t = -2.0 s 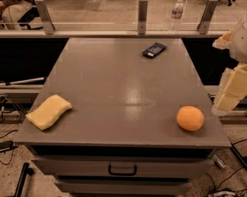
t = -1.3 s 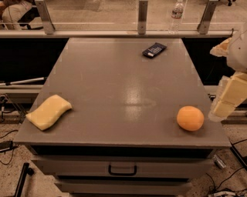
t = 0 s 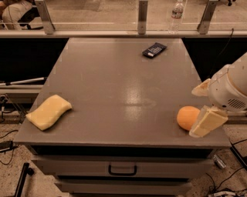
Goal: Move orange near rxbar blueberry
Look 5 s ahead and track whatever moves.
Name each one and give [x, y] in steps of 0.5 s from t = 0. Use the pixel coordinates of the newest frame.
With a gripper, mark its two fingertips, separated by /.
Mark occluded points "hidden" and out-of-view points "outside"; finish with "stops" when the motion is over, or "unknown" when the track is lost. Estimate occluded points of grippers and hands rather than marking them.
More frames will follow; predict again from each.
robot gripper with beige fingers: [193, 134]/[193, 92] [192, 128]/[191, 97] [190, 122]/[190, 102] [190, 122]/[190, 102] [190, 122]/[191, 102] [191, 127]/[191, 101] [198, 144]/[196, 81] [196, 145]/[193, 83] [193, 147]/[190, 85] [190, 141]/[188, 93] [187, 134]/[186, 100]

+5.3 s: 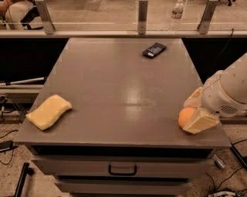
orange: [191, 120] [189, 110] [187, 93] [184, 71] [181, 60] [178, 54] [176, 48] [174, 43] [174, 45] [170, 45] [166, 45]
robot gripper with beige fingers: [185, 129]/[185, 105] [183, 120]/[183, 96] [180, 101]/[183, 79] [177, 78]/[183, 58] [173, 64]/[181, 48] [170, 58]/[179, 43] [168, 51]/[176, 38] [167, 45]/[175, 34] [167, 46]/[175, 37] [164, 47]/[171, 37] [160, 47]/[167, 37]

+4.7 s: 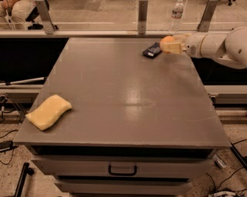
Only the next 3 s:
orange: [168, 45] [165, 45] [164, 48] [163, 50] [162, 50] stops
robot gripper with beige fingers: [162, 47]/[170, 37] [159, 48]/[167, 38] [158, 51]/[165, 40] [158, 54]/[167, 41] [160, 55]/[176, 36] [161, 56]/[185, 31] [167, 56]/[192, 25]

